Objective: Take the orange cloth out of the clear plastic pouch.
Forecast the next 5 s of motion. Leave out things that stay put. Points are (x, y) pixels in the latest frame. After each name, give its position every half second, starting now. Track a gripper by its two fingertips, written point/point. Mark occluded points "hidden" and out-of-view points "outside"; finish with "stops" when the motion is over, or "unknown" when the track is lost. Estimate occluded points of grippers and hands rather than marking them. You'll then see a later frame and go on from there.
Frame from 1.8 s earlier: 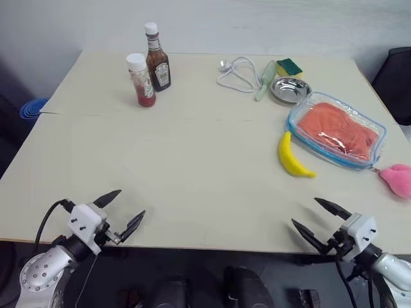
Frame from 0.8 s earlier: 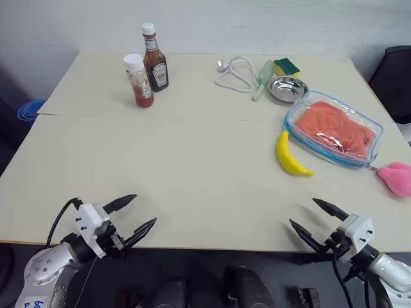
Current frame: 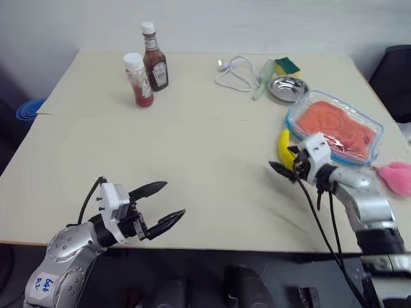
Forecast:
yellow banana: (290, 158) (301, 157) (293, 155) (327, 160) (347, 164) hidden hidden hidden hidden hidden hidden
clear plastic pouch with blue trim: (335, 130) (344, 132) (335, 130) (342, 131) (342, 131) (335, 128) (336, 128) (339, 127) (294, 140) (222, 158) (229, 159)
orange cloth: (336, 130) (345, 132) (336, 130) (343, 131) (343, 130) (336, 128) (338, 127) (340, 127) (296, 139) (224, 158) (232, 159)
pink plush keychain: (398, 179) (407, 182) (398, 179) hidden hidden (398, 177) (398, 177) (398, 177) hidden (328, 183) (334, 189)
left gripper: (168, 182)/(186, 209) (191, 185)/(205, 218) (193, 185)/(207, 218) (201, 187)/(214, 221) (211, 186)/(222, 220) (214, 181)/(223, 217) (206, 175)/(216, 210) (200, 165)/(213, 199) (175, 168)/(192, 197) (151, 176)/(170, 203) (159, 182)/(176, 210)
right gripper: (287, 148)/(268, 162) (308, 153)/(301, 158) (313, 145)/(291, 158) (334, 160)/(319, 169) (347, 169)/(336, 176) outside outside (325, 134)/(312, 149) (276, 157)/(273, 162) (212, 182)/(212, 191) (287, 139)/(281, 169)

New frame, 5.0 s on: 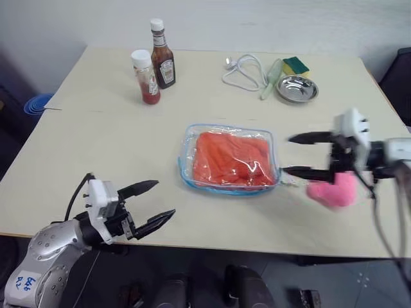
clear plastic pouch with blue trim: (229, 159) (223, 158) (229, 159) (227, 159) (226, 159) (225, 157) (223, 155) stops
orange cloth: (232, 159) (226, 158) (231, 159) (229, 160) (228, 160) (227, 158) (225, 155) stops
pink plush keychain: (334, 189) (322, 188) (284, 213) (277, 217) (271, 222) (270, 222) (270, 221) (270, 221) (273, 220) (252, 216) (205, 198)
left gripper: (159, 182)/(176, 210) (178, 182)/(191, 212) (181, 187)/(193, 218) (212, 195)/(223, 220) (242, 204)/(253, 222) (245, 209)/(250, 217) (235, 209)/(235, 211) (244, 204)/(245, 221) (255, 209)/(256, 227) (234, 212)/(236, 221) (187, 198)/(188, 203)
right gripper: (287, 139)/(281, 169) (328, 176)/(319, 188) (289, 201)/(283, 210) (281, 183)/(279, 202) (274, 165)/(275, 193) (266, 165)/(268, 184) (265, 173)/(266, 176) stops

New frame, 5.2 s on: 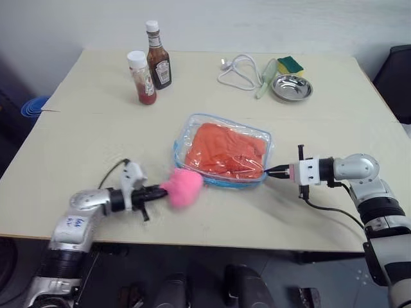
clear plastic pouch with blue trim: (222, 151) (222, 149) (226, 150) (231, 150) (236, 150) (243, 154) (243, 159) (238, 158) (237, 155) (236, 150) (227, 152)
orange cloth: (225, 152) (224, 150) (228, 151) (233, 151) (237, 151) (243, 156) (243, 160) (238, 160) (244, 175) (256, 193) (321, 174)
pink plush keychain: (184, 187) (154, 169) (155, 170) (160, 168) (164, 168) (173, 175) (175, 181) (171, 185) (173, 186) (175, 185) (169, 190)
left gripper: (167, 189)/(168, 193) (140, 172)/(141, 176) (151, 167)/(156, 181) (200, 152)/(197, 178) (209, 159)/(208, 169) (224, 162)/(224, 165) (229, 170)/(229, 172) (225, 171)/(225, 173) (226, 165)/(226, 168) (221, 158)/(221, 160) (212, 165)/(212, 167)
right gripper: (263, 171)/(265, 173) (262, 171)/(264, 173) (268, 177)/(265, 192) (278, 188)/(267, 218) (282, 190)/(269, 221) (252, 180)/(238, 209) (240, 174)/(224, 193) (232, 173)/(222, 189) (239, 185)/(232, 195) (263, 205)/(259, 210) (341, 166)/(338, 171)

